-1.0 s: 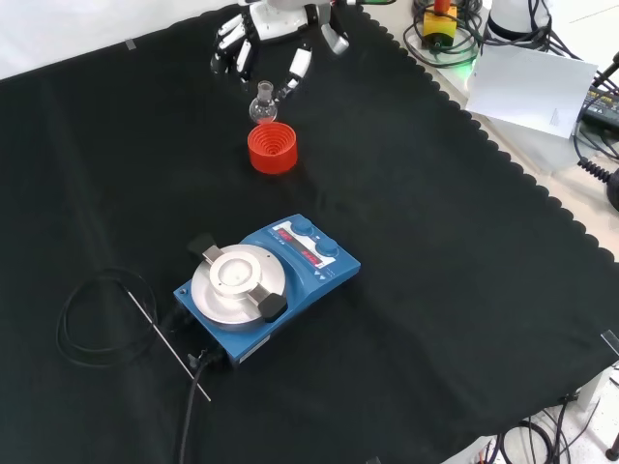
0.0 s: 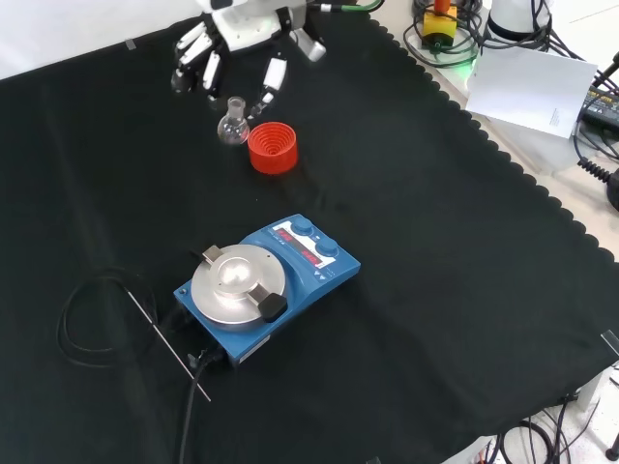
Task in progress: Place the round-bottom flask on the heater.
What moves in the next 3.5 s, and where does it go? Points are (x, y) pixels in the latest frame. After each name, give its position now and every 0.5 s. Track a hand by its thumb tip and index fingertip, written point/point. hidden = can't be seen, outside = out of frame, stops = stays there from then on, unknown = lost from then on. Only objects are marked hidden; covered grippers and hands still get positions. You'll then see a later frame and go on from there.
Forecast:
glass round-bottom flask: (233, 124) (222, 162) (211, 200) (223, 233) (232, 251) (232, 256) (231, 261) (231, 266)
robot hand: (250, 116)/(216, 104) (239, 153)/(203, 147) (228, 189)/(190, 189) (240, 221)/(201, 224) (251, 238)/(210, 246) (252, 237)/(206, 246) (253, 237)/(202, 247) (254, 237)/(198, 247)

